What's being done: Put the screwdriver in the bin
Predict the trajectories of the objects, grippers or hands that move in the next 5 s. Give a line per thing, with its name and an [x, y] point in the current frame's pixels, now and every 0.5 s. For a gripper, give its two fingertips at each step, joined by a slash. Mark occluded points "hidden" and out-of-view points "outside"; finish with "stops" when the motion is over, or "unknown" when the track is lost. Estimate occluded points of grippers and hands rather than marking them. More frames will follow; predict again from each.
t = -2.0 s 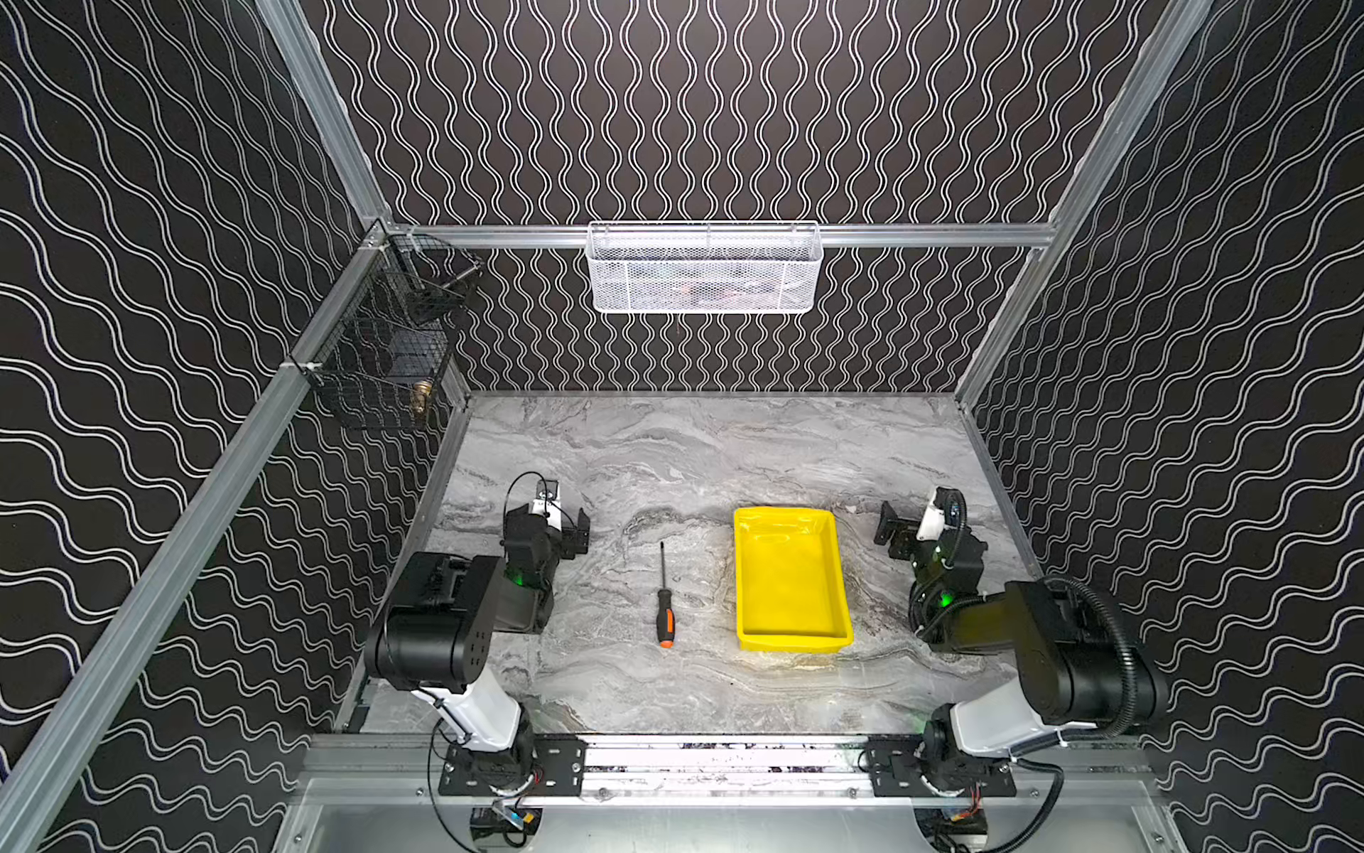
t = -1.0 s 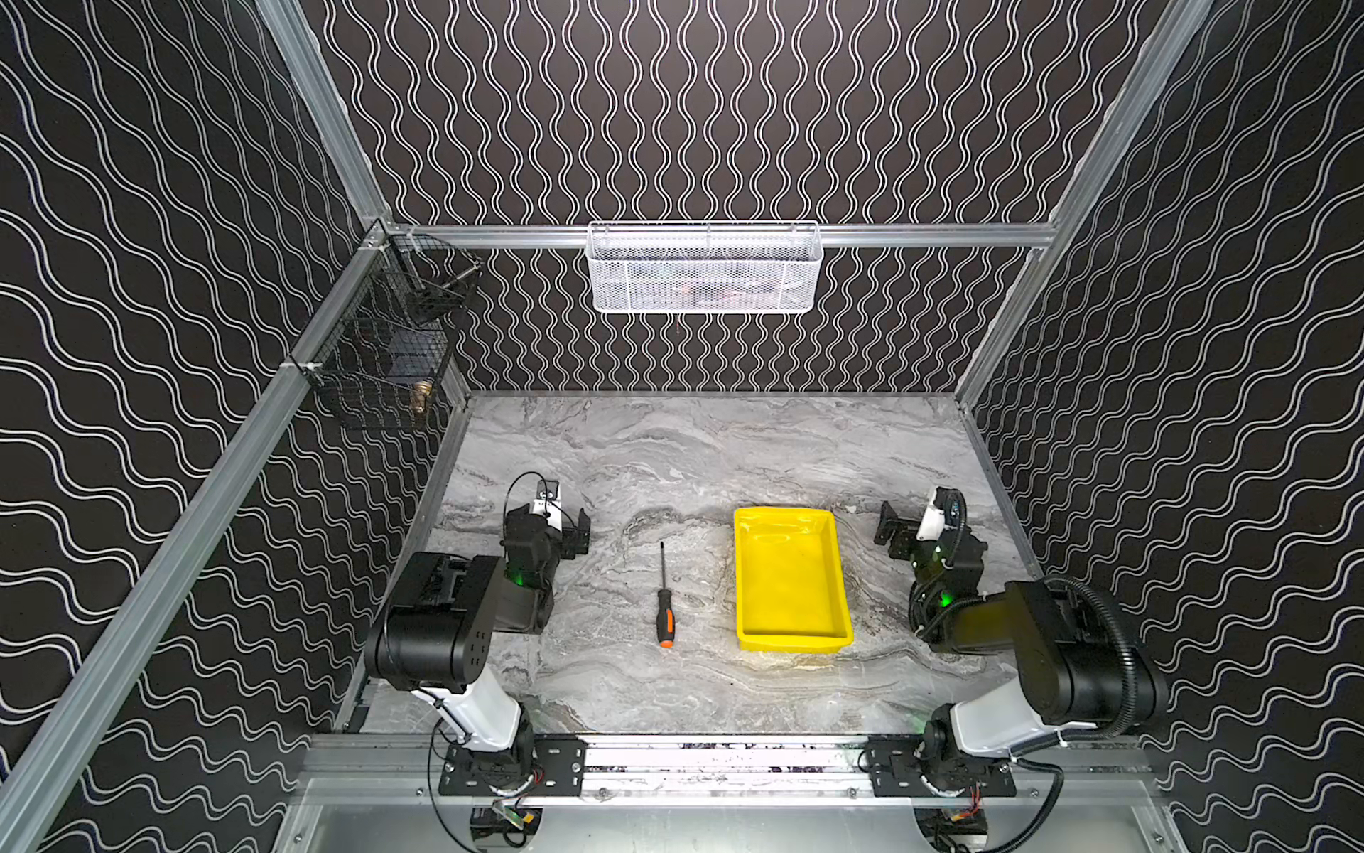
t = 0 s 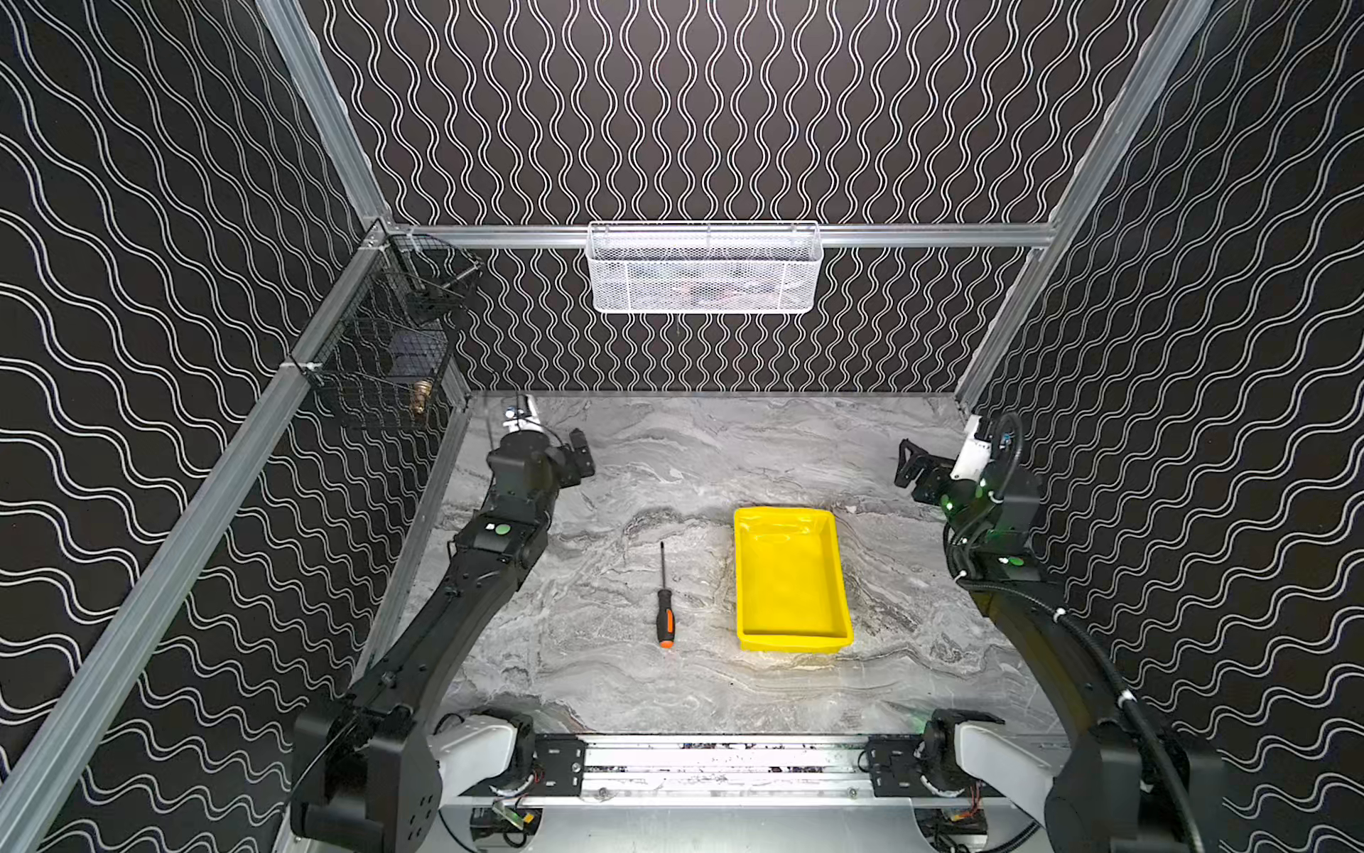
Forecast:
left gripper: [575, 431]/[588, 454] [646, 519]/[640, 542] [683, 597]/[647, 608] [687, 619]/[646, 622] [683, 621]/[648, 623] [681, 621]/[649, 623] [682, 621]/[652, 623] [686, 623]/[656, 625] [688, 623]/[659, 623] [684, 621]/[661, 621] [681, 611]/[658, 611]
right gripper: [904, 441]/[897, 480] [874, 469]/[885, 504] [857, 501]/[877, 532] [855, 511]/[876, 541] stops

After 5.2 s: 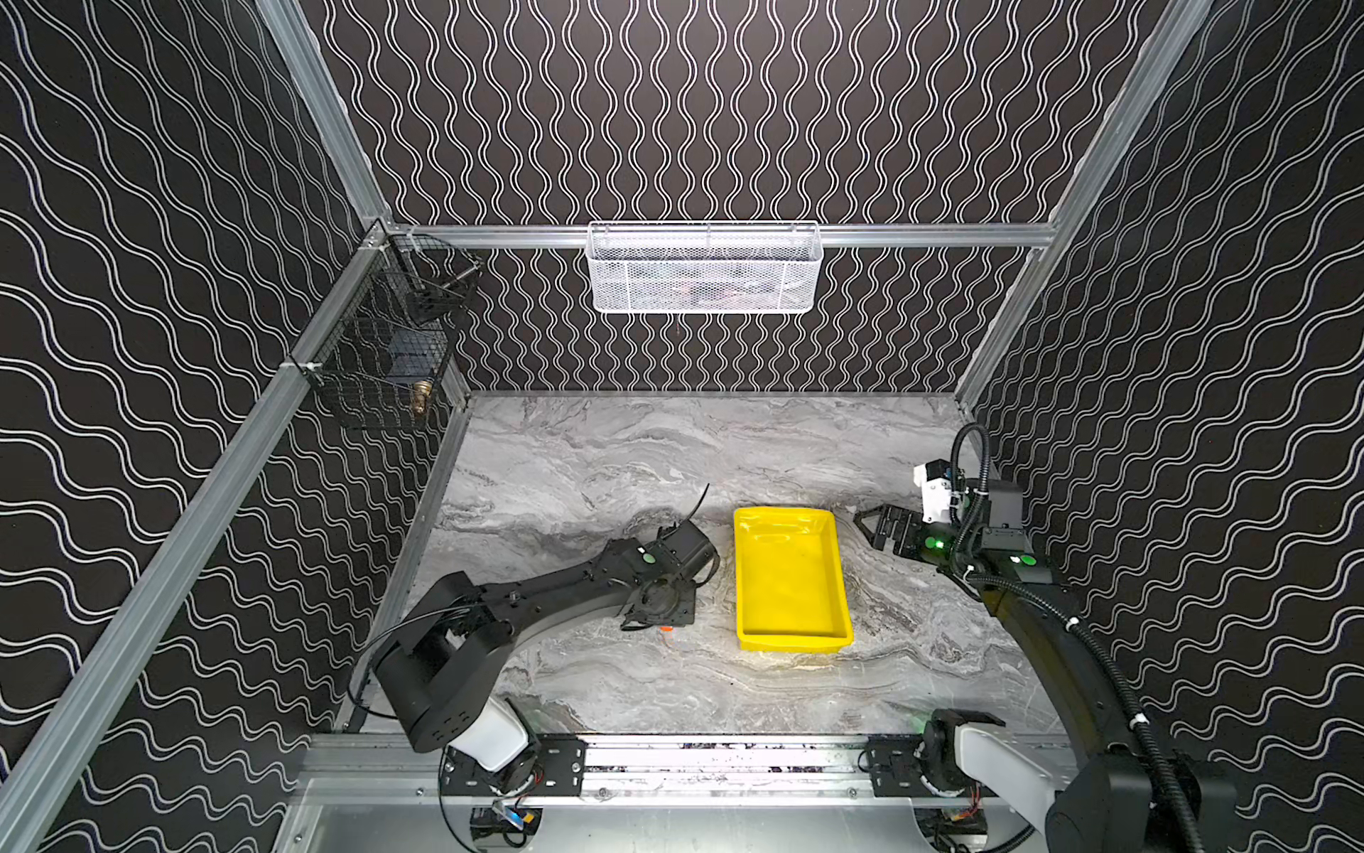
black and orange screwdriver: [671, 584] [671, 569] hidden hidden hidden hidden hidden [799, 597] stops
left gripper: [680, 608]/[656, 608] [684, 590]/[660, 590] [727, 586]/[704, 582] [767, 599]/[746, 593] [782, 612]/[760, 606] [792, 617]/[771, 609] [800, 618]/[776, 609] [813, 600]/[787, 590] [790, 535]/[772, 543] [709, 471]/[703, 503] [642, 449]/[644, 479]
right gripper: [855, 516]/[876, 546] [852, 516]/[874, 546] [852, 512]/[876, 543] [856, 508]/[878, 540] [857, 508]/[878, 540] [857, 508]/[878, 540] [857, 508]/[878, 540] [858, 506]/[879, 539] [862, 495]/[884, 531] [884, 473]/[899, 512] [926, 449]/[925, 492]

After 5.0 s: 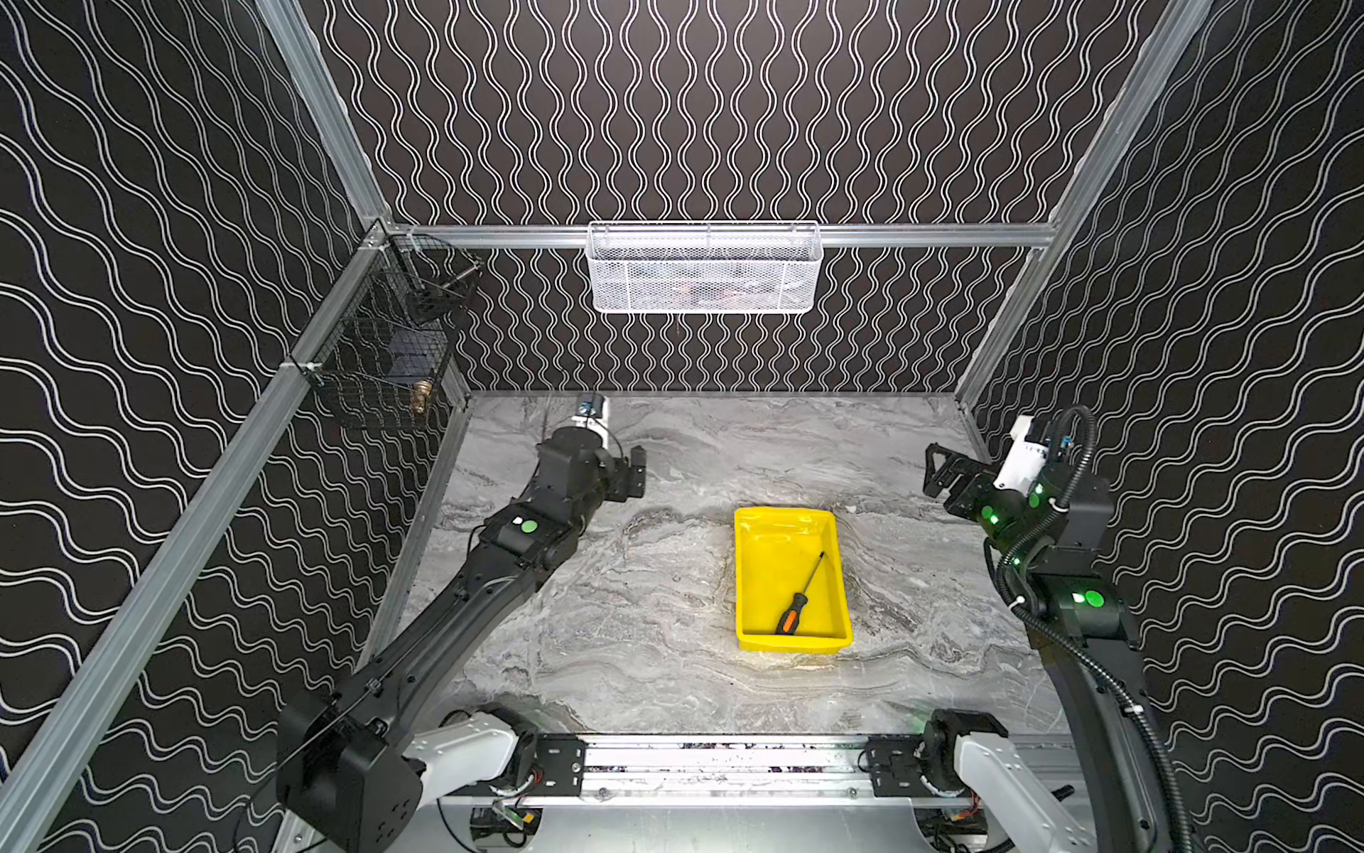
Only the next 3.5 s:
left gripper: [637, 448]/[639, 478] [586, 467]/[591, 491] [565, 499]/[570, 522] [558, 508]/[562, 529] [562, 504]/[565, 525] [571, 504]/[573, 524] [582, 510]/[586, 527] [582, 510]/[586, 527]
right gripper: [929, 448]/[927, 490] [935, 457]/[927, 500] [912, 481]/[905, 524] [897, 493]/[893, 533] [892, 493]/[888, 532] [887, 496]/[882, 534] stops

